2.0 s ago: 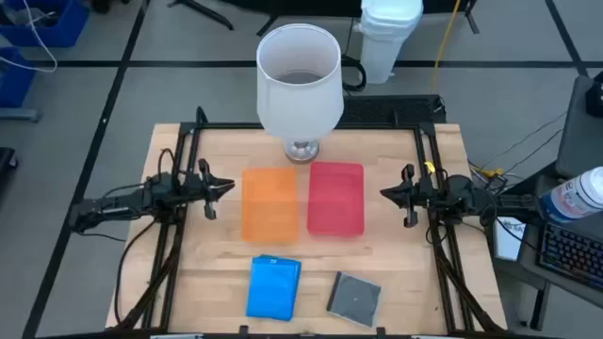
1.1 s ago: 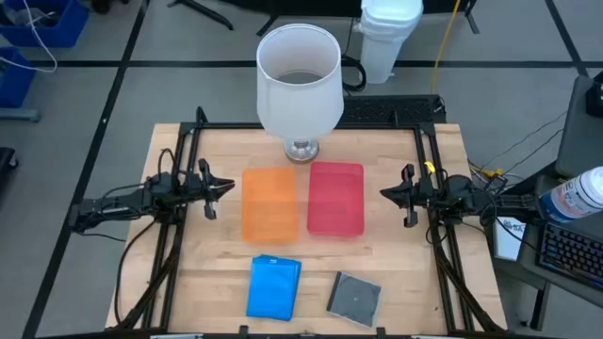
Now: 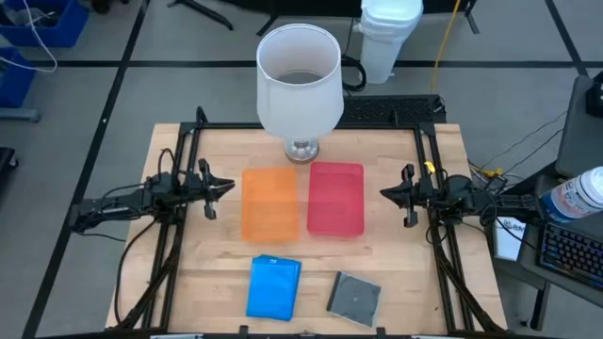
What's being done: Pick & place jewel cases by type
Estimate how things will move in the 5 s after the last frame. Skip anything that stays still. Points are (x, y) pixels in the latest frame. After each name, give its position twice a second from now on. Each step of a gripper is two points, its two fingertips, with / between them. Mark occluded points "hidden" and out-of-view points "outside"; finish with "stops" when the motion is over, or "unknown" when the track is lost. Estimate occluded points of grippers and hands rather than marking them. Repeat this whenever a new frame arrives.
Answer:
robot's left gripper: (236, 182)/(237, 185) (236, 181)/(237, 185) (236, 181)/(237, 185) (236, 181)/(237, 185) (236, 181)/(237, 185) (236, 181)/(237, 185) (236, 182)/(237, 185) (236, 181)/(237, 184) (234, 188)/(234, 191) (253, 204)/(253, 207) (307, 248)/(305, 252)

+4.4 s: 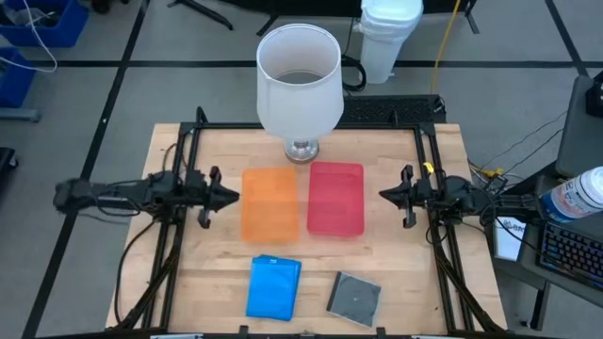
robot's left gripper: (245, 197)/(244, 200) (298, 238)/(297, 242) (324, 274)/(323, 278) (317, 289)/(315, 293) (315, 305)/(313, 308) (322, 320)/(320, 323) (324, 316)/(322, 320) (323, 315)/(321, 318) (329, 322)/(326, 326) (331, 329)/(329, 332) (334, 316)/(332, 319)
robot's right gripper: (378, 195)/(378, 195) (377, 198)/(377, 198) (382, 206)/(382, 206) (373, 228)/(373, 228) (371, 240)/(371, 240) (387, 252)/(387, 252) (387, 265)/(387, 264) (385, 272)/(388, 263) (382, 279)/(385, 270) stops

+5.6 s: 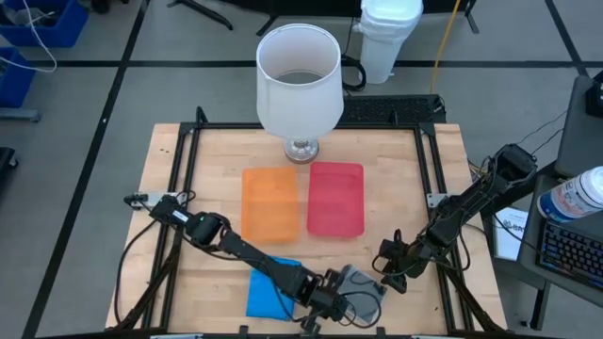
robot's left gripper: (336, 306)/(334, 309) (339, 302)/(337, 306) (342, 296)/(340, 300) (342, 297)/(340, 301) (345, 298)/(344, 301) (348, 299)/(346, 302) (349, 297)/(348, 300) (345, 286)/(344, 289) (350, 288)/(349, 291) (337, 299)/(336, 302) (339, 294)/(337, 297)
robot's right gripper: (381, 283)/(383, 274) (381, 283)/(383, 274) (386, 287)/(388, 277) (394, 292)/(397, 283) (390, 294)/(393, 286) (394, 294)/(398, 286) (392, 297)/(396, 290) (390, 295)/(394, 288) (394, 297)/(397, 290) (393, 293)/(397, 286) (391, 293)/(394, 286)

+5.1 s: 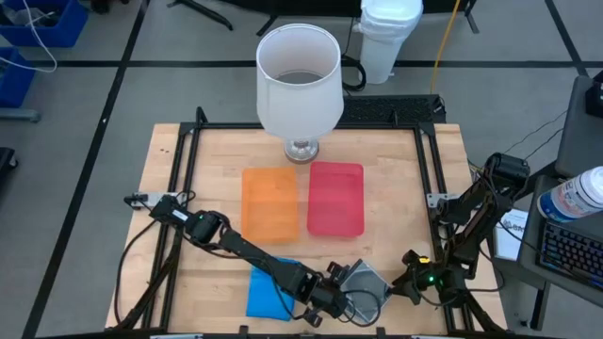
clear jewel case with dark patterned insert: (363, 291) (363, 290) (366, 292) (370, 296) (373, 298) (374, 300) (371, 302) (367, 305) (356, 280) (345, 255) (337, 218)
robot's left gripper: (340, 295)/(339, 298) (344, 292)/(342, 295) (346, 293)/(344, 296) (349, 295)/(348, 298) (350, 296)/(349, 299) (352, 315)/(350, 317) (312, 308)/(310, 310) (291, 257)/(290, 261) (270, 241)/(270, 245) (265, 230)/(264, 233) (265, 230)/(264, 234)
robot's right gripper: (391, 293)/(394, 286) (391, 293)/(394, 287) (389, 302)/(391, 296) (389, 302)/(390, 297) (390, 301)/(390, 299) (390, 305)/(389, 303) (389, 309)/(388, 308) (385, 308)/(384, 306) (377, 302)/(377, 301) (365, 271)/(364, 269) (360, 213)/(360, 211)

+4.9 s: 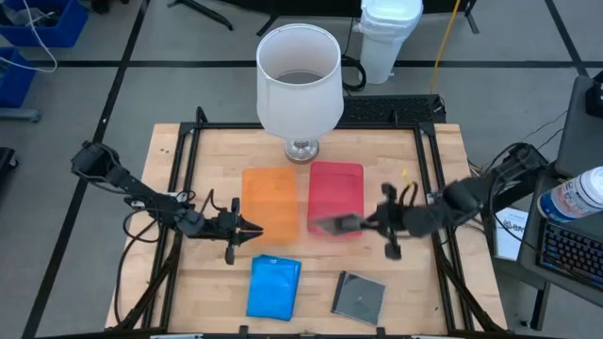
clear jewel case with dark patterned insert: (336, 225) (337, 191) (334, 195) (332, 206) (335, 212) stops
robot's left gripper: (265, 230)/(264, 234) (265, 231)/(264, 234) (264, 231)/(264, 235) (263, 238)/(262, 241) (261, 243)/(260, 246) (261, 242)/(260, 245) (261, 241)/(260, 245) (261, 241)/(260, 245) (261, 241)/(261, 245) stops
robot's right gripper: (359, 223)/(359, 221) (357, 192)/(357, 191) (351, 189)/(351, 188) (346, 200)/(346, 199) (348, 203)/(348, 202) (350, 204)/(350, 203) (352, 199)/(352, 193) (354, 199)/(354, 190) (367, 196)/(368, 189) (381, 231)/(381, 231) (362, 273)/(362, 273)

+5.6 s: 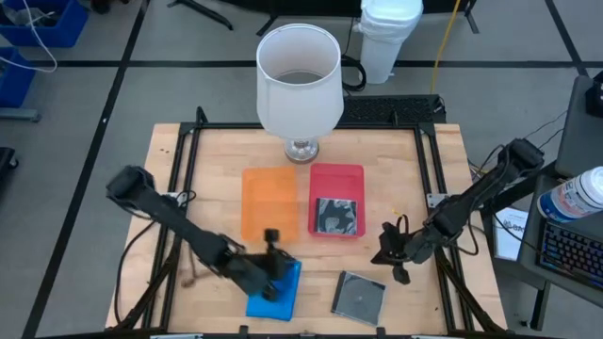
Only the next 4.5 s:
robot's left gripper: (300, 262)/(300, 265) (307, 286)/(306, 289) (268, 278)/(268, 282) (235, 268)/(233, 271) (228, 267)/(226, 271) (227, 279)/(227, 279) (232, 287)/(230, 291) (243, 277)/(243, 278) (246, 274)/(246, 274) (249, 271)/(249, 271)
robot's right gripper: (372, 263)/(372, 263) (377, 264)/(377, 264) (353, 259)/(353, 259) (312, 241)/(312, 241) (304, 267)/(304, 267) (283, 273)/(283, 273) (289, 262)/(289, 262) (301, 269)/(301, 269) stops

